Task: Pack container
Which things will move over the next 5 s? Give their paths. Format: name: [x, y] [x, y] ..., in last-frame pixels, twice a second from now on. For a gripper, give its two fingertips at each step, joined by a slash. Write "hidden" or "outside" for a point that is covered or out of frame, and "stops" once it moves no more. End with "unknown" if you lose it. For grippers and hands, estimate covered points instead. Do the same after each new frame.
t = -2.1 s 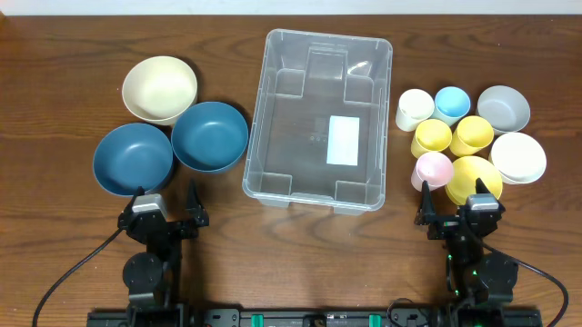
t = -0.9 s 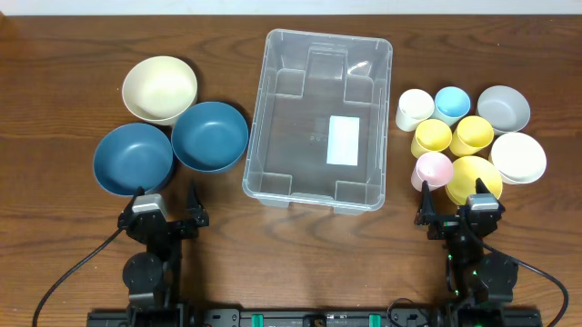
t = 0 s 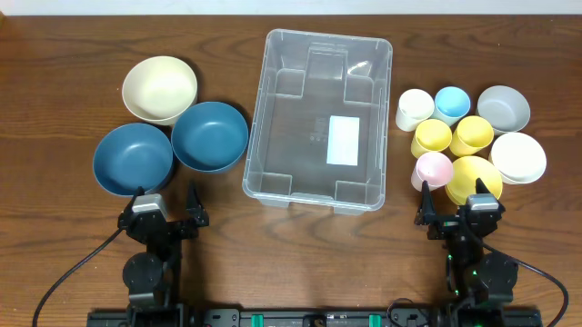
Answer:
robot's left gripper: [143, 188]/[190, 181] [143, 188]/[191, 181] [156, 192]/[184, 176] [160, 192]/[183, 176] [93, 208]/[128, 170] [87, 200]/[126, 161] [85, 212]/[113, 170] [95, 204]/[122, 166] [110, 198]/[126, 177] [102, 199]/[110, 186] [102, 196]/[110, 184]

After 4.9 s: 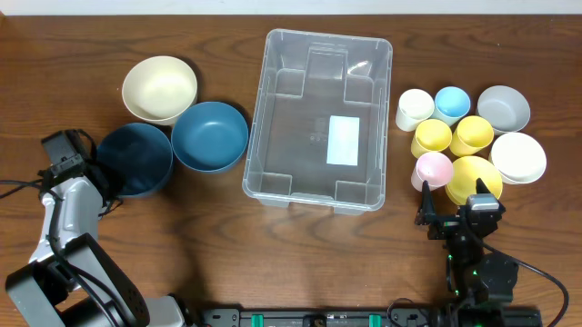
dark blue bowl: [133, 160] [133, 160] [130, 159] [128, 159] [182, 124] [236, 89] [290, 55] [332, 56] [334, 75] [333, 90] [332, 102]
robot's left gripper: [102, 197]/[110, 185] [100, 194]/[108, 181] [107, 193]/[109, 189] [103, 191]/[104, 190] [93, 163]/[93, 162] [172, 97]/[173, 97] [257, 44]/[257, 44] [285, 46]/[286, 46] [298, 62]/[299, 63] [299, 72]/[300, 72] [287, 66]/[312, 73]

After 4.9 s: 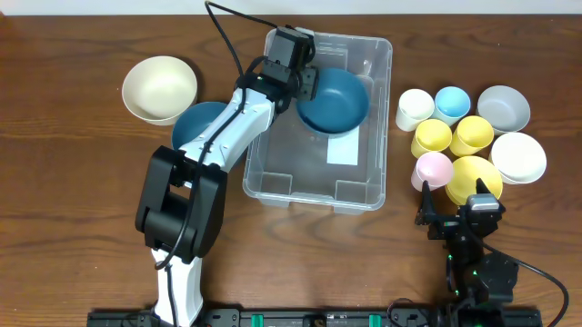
dark blue bowl: [210, 137] [210, 137] [210, 137] [210, 137] [210, 137] [211, 142] [230, 122] [262, 85] [294, 47] [309, 67] [324, 86]
robot's left gripper: [288, 68]/[313, 75] [241, 58]/[280, 62] [147, 109]/[198, 96] [135, 157]/[173, 128] [167, 176]/[196, 145] [187, 170]/[190, 166] [179, 161]/[179, 161] [175, 117]/[175, 116] [259, 45]/[260, 45] [292, 74]/[293, 74] [286, 77]/[304, 77]

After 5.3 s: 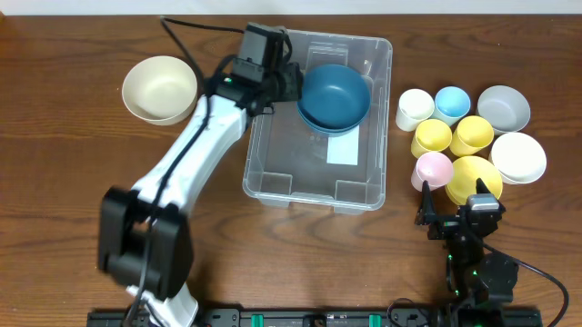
cream bowl: [160, 90] [160, 90] [160, 90] [160, 90] [160, 90] [160, 90] [161, 91] [151, 89] [176, 72] [279, 45] [342, 68]
robot's left gripper: [282, 79]/[301, 78] [200, 98]/[227, 94] [111, 114]/[141, 90] [130, 134]/[148, 107] [145, 130]/[156, 111] [145, 130]/[156, 112] [146, 131]/[156, 113] [149, 127]/[150, 127] [108, 90]/[109, 89] [243, 51]/[244, 50] [301, 71]/[302, 70]

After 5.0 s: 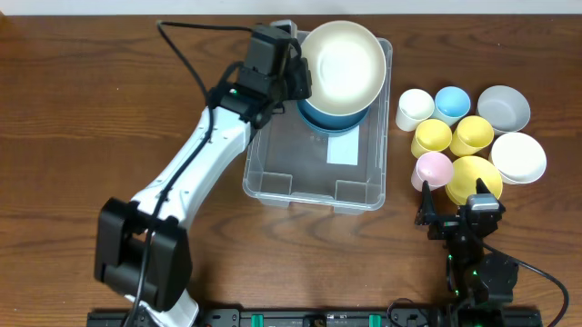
cream bowl: [342, 68] [334, 92] stops
robot's left gripper: [301, 71]/[302, 70] [289, 76]/[309, 75] [256, 109]/[278, 107] [253, 156]/[253, 156] [281, 176]/[282, 176] [246, 157]/[247, 157] [222, 145]/[223, 145] [229, 156]/[229, 156] [240, 161]/[241, 161] [249, 167]/[250, 166] [202, 155]/[205, 154]

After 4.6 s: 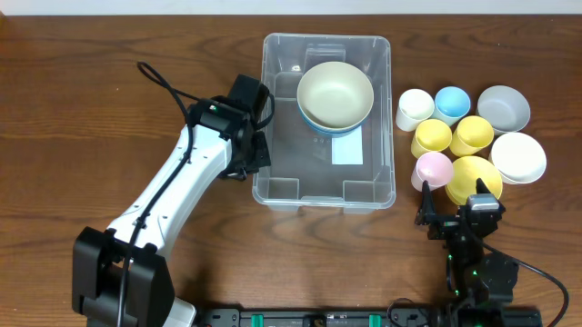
pink cup: [432, 171] [432, 171] [432, 171] [432, 171] [432, 171] [432, 171] [432, 171] [432, 171] [430, 172] [433, 162] [435, 153]
robot's left gripper: [247, 166]/[248, 166] [180, 156]/[197, 150] [132, 165]/[173, 142] stops
robot's right gripper: [426, 182]/[477, 181] [426, 182]/[477, 181] [428, 180]/[478, 179] [427, 179]/[477, 177] [454, 163]/[510, 170] [442, 166]/[492, 175] [445, 169]/[478, 175] [438, 171]/[464, 175] [440, 172]/[448, 173] [443, 175]/[443, 175] [458, 153]/[458, 153]

